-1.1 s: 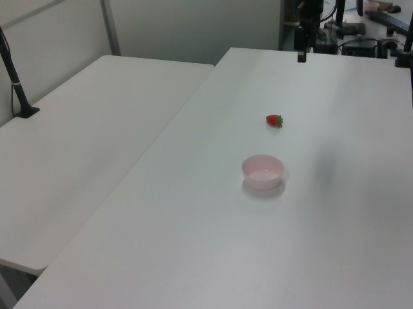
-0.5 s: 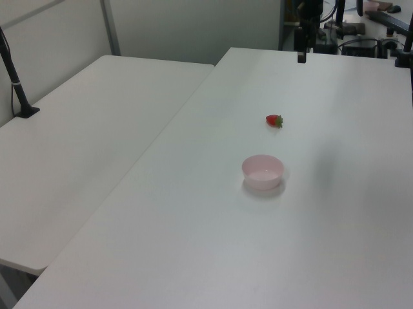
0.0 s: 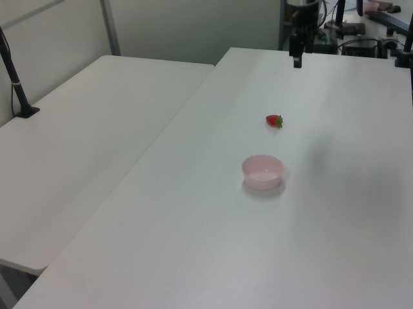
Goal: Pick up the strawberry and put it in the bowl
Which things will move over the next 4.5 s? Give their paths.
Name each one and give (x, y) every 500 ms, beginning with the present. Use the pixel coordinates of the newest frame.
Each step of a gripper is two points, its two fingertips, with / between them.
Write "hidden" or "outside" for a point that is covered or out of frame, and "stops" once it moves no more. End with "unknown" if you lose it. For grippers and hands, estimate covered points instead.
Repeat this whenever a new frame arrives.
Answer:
red strawberry: (274, 121) (274, 121) (274, 121) (274, 121) (271, 122) (267, 123) (266, 131) (264, 153) (259, 172) (259, 172)
gripper: (309, 53)/(298, 67) (300, 75)/(285, 86) (289, 99)/(268, 106) (284, 116)/(263, 122) (276, 121)/(264, 125) (272, 123)/(262, 126) (268, 127)/(258, 133) (269, 148)/(258, 158) (271, 130)/(257, 147) (298, 70)/(288, 87)

